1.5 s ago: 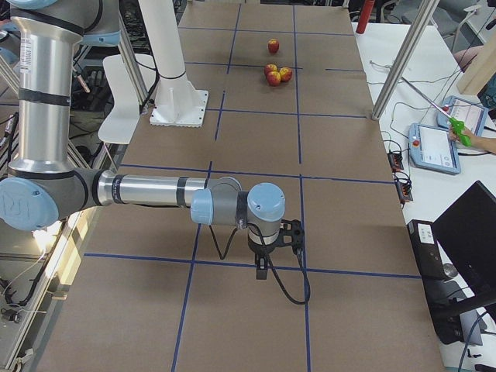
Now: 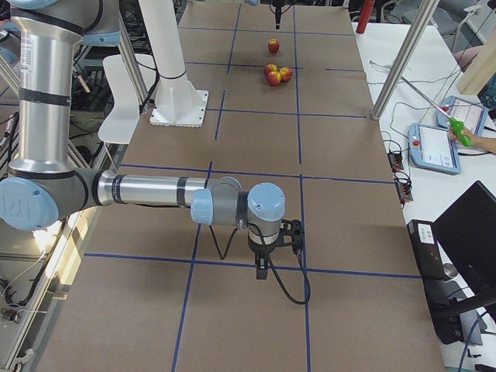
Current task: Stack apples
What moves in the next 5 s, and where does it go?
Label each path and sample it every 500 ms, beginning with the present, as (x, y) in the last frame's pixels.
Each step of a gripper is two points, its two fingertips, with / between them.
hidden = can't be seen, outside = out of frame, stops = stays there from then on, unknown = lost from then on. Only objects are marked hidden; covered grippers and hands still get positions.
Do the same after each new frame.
red-yellow apple: (274, 46) (274, 46) (274, 45) (274, 45) (274, 45) (276, 50) (277, 56) (275, 61) stops
right gripper: (277, 29)/(277, 24) (276, 42)/(276, 37) (276, 45)/(276, 40) (276, 46)/(276, 42) (277, 48)/(277, 43) (280, 53)/(280, 49) (281, 59)/(281, 55) (279, 65)/(279, 60) stops

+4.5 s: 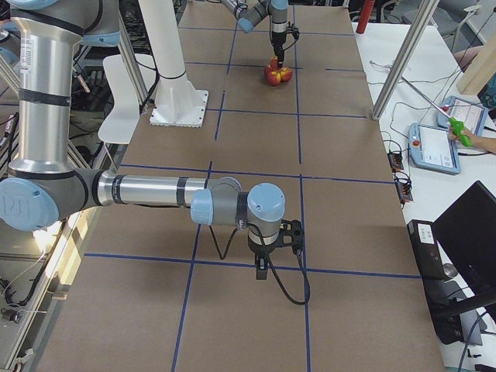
right gripper: (281, 67)/(281, 62) (282, 67)/(282, 61) (283, 66)/(283, 61) (289, 41)/(289, 36) (290, 17)/(290, 12) outside outside outside outside outside outside

